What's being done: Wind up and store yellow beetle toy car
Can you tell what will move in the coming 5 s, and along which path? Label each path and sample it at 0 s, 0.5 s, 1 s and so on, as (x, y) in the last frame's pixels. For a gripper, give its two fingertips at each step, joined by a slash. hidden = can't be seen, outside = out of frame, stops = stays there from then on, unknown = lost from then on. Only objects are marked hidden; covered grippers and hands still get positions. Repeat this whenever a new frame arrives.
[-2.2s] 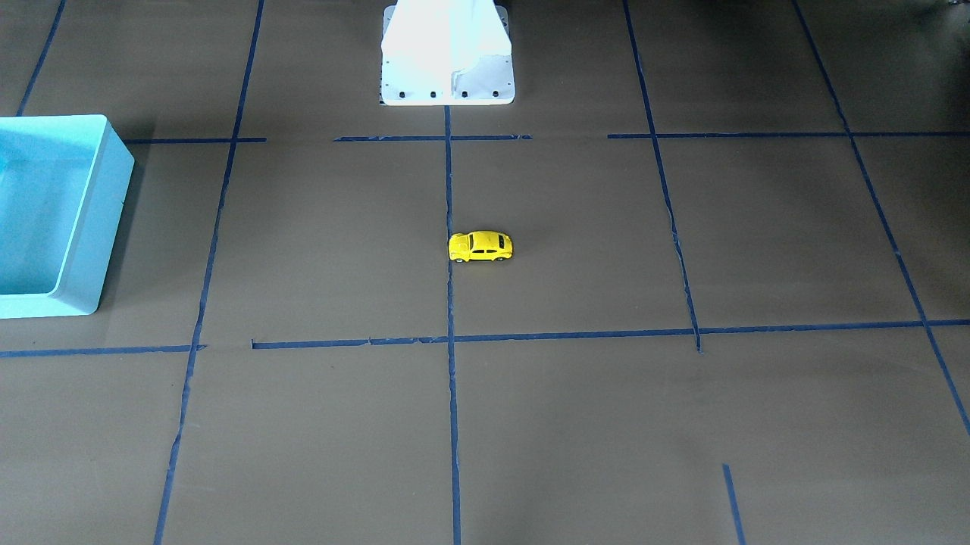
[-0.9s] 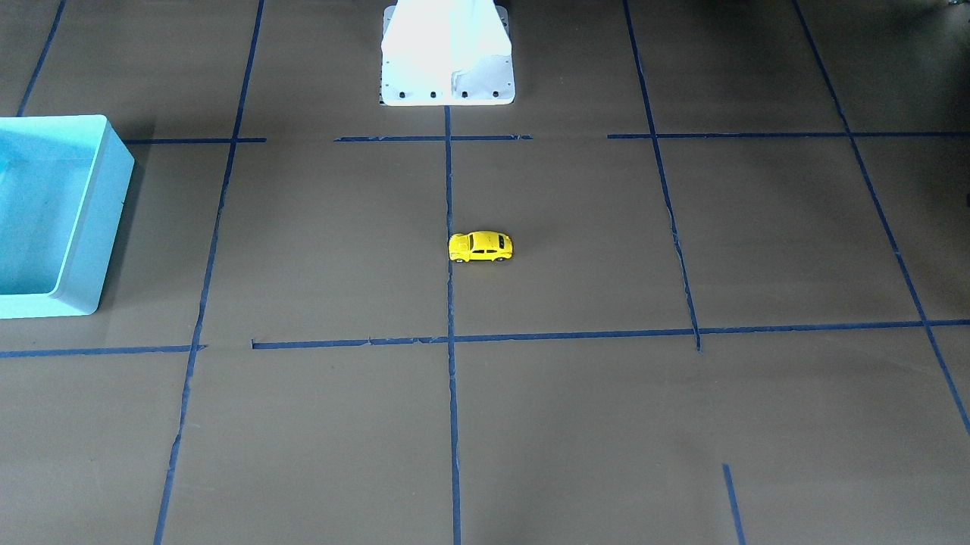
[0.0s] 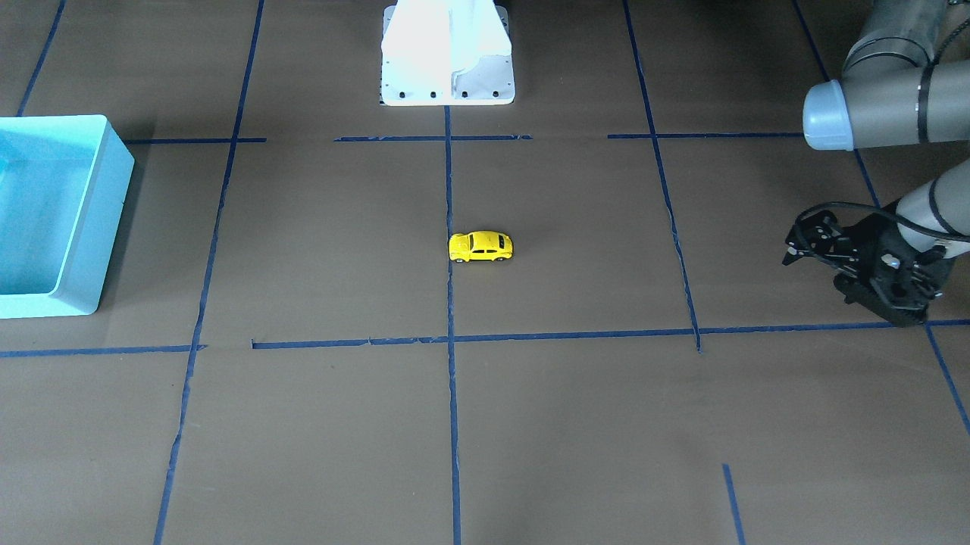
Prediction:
robot's left gripper: (843, 297)/(785, 261) (657, 272)/(619, 224) (527, 250)/(503, 199) (464, 253)/(456, 203) (449, 255)/(453, 207) (455, 256)/(459, 212) (465, 263)/(467, 220) (467, 268)/(469, 226) (467, 267)/(469, 229) (467, 261)/(468, 237) (453, 259)/(454, 234)

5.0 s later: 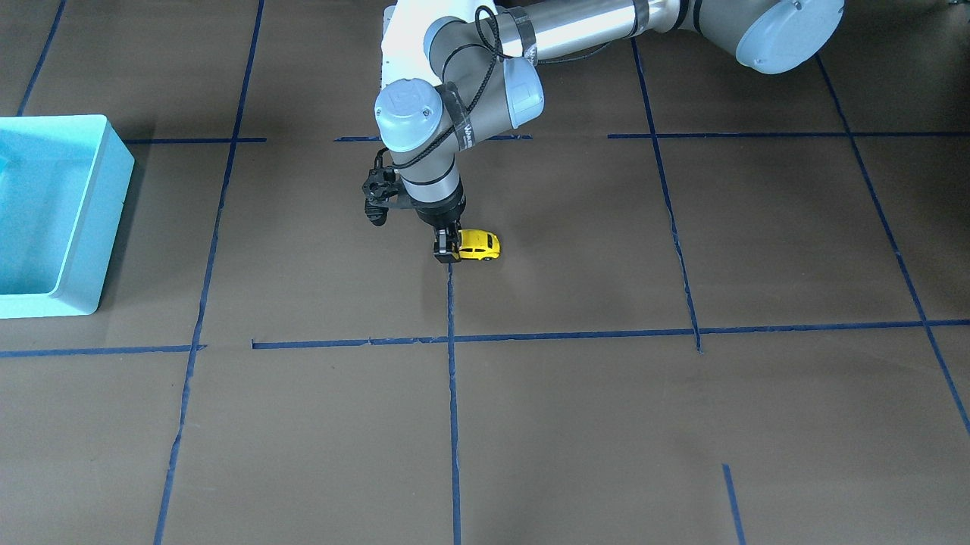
yellow beetle toy car: (468, 245) (454, 247) (439, 250) (440, 250) (441, 250) (443, 250) (446, 250) (449, 250) (455, 250) (460, 250) (468, 249)
robot's left gripper: (455, 259)/(456, 235) (434, 258)/(436, 234) (425, 262)/(427, 238) (428, 266)/(430, 242) (430, 263)/(433, 239) (431, 262)/(433, 238) (433, 262)/(435, 238) (438, 264)/(439, 240) (443, 264)/(444, 240) (447, 264)/(448, 239) (455, 264)/(456, 240)

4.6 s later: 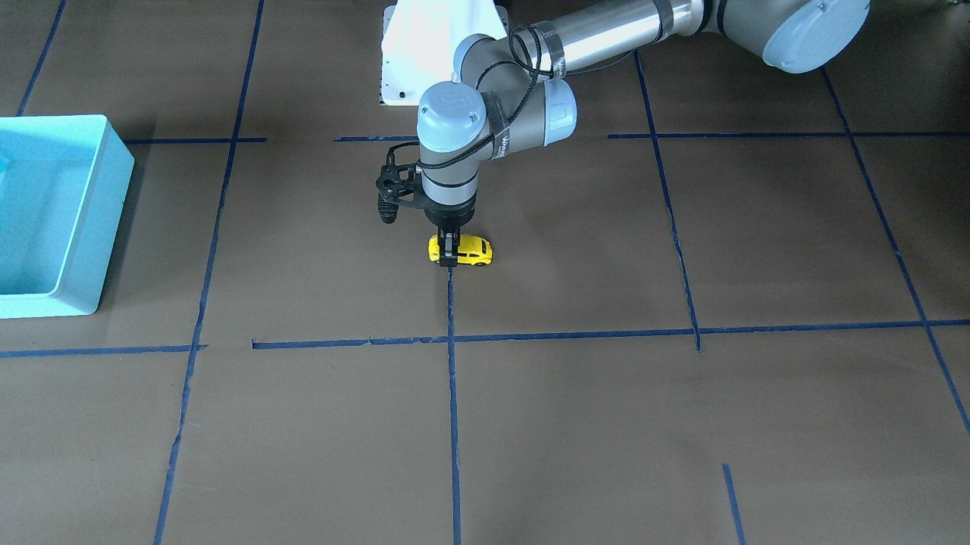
yellow beetle toy car: (461, 250) (470, 249) (479, 248) (489, 247) (497, 246) (505, 245) (511, 243) (518, 240) (525, 238) (532, 235) (536, 234)
robot's left gripper: (449, 263)/(449, 239) (457, 264)/(458, 240) (466, 263)/(466, 239) (477, 261)/(477, 237) (487, 261)/(487, 237) (492, 259)/(492, 235) (499, 257)/(499, 233) (506, 255)/(505, 231) (514, 252)/(513, 228) (521, 251)/(520, 227) (526, 250)/(524, 227)

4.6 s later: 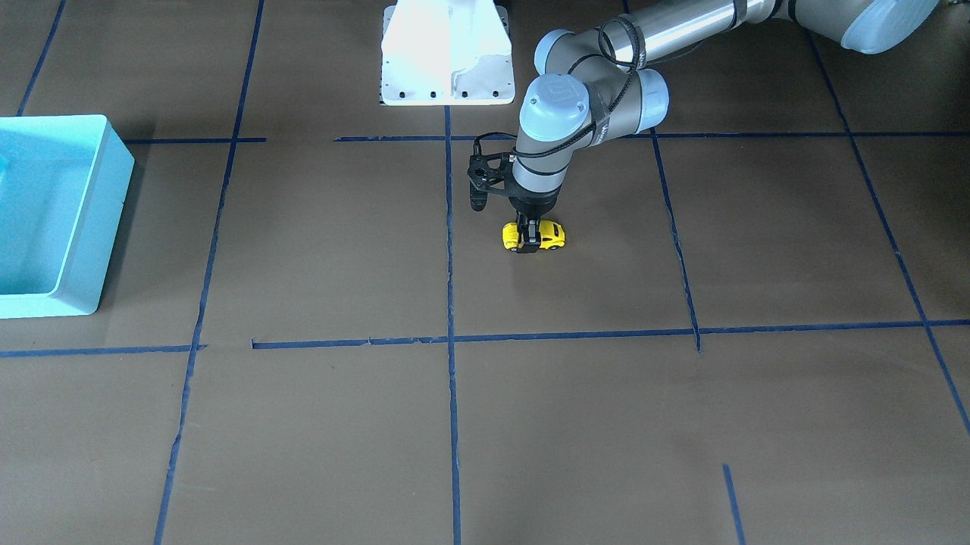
yellow beetle toy car: (533, 235) (537, 234) (540, 234) (543, 233) (543, 233) (519, 234) (412, 237) (283, 244) (154, 251) stops
robot's left gripper: (522, 250)/(521, 227) (527, 250)/(526, 226) (528, 249)/(527, 226) (531, 248)/(530, 225) (531, 247)/(530, 224) (531, 247)/(529, 223) (533, 253)/(531, 211) (532, 253)/(530, 211) (533, 254)/(530, 212) (545, 257)/(540, 215) (623, 251)/(601, 209)

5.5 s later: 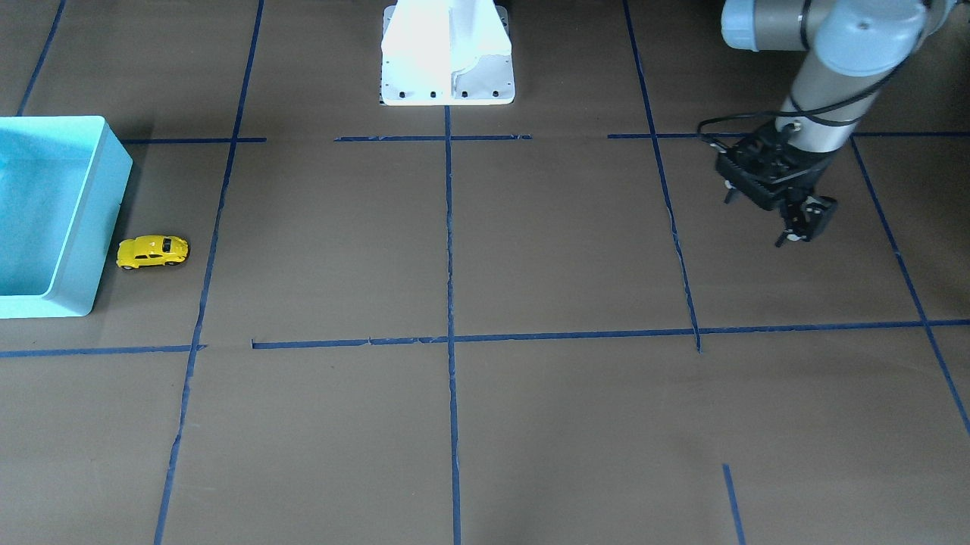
robot's left gripper: (778, 244)/(733, 204) (937, 217)/(872, 189) outside/(968, 163) outside outside outside stops
robot's right gripper: outside outside (39, 213)/outside (130, 192)/(86, 235) (152, 194)/(125, 239) (175, 206)/(157, 251) (172, 212)/(166, 256) (171, 225)/(171, 268) (168, 226)/(168, 270) (167, 231)/(166, 273) (172, 240)/(171, 269)

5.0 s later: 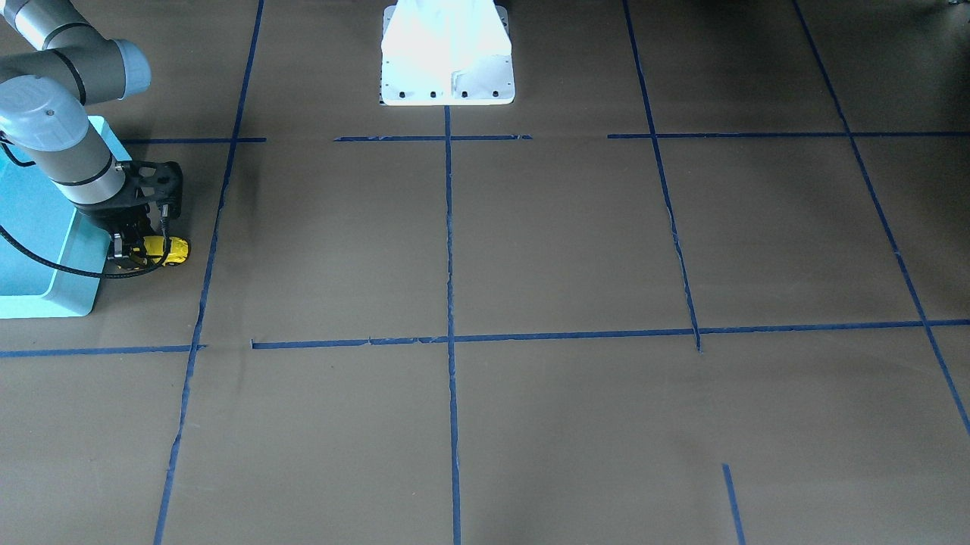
yellow beetle toy car: (153, 251) (136, 221) (95, 190) (21, 170) (18, 193) (20, 213) (33, 216) (40, 219) stops
robot's right gripper: (171, 239)/(170, 270) (172, 230)/(172, 252) (110, 178)/(104, 200) (27, 167)/(21, 190) (26, 203)/(18, 225) (49, 216)/(42, 237) (61, 217)/(55, 239) (63, 209)/(53, 243) (47, 192)/(28, 238) outside outside

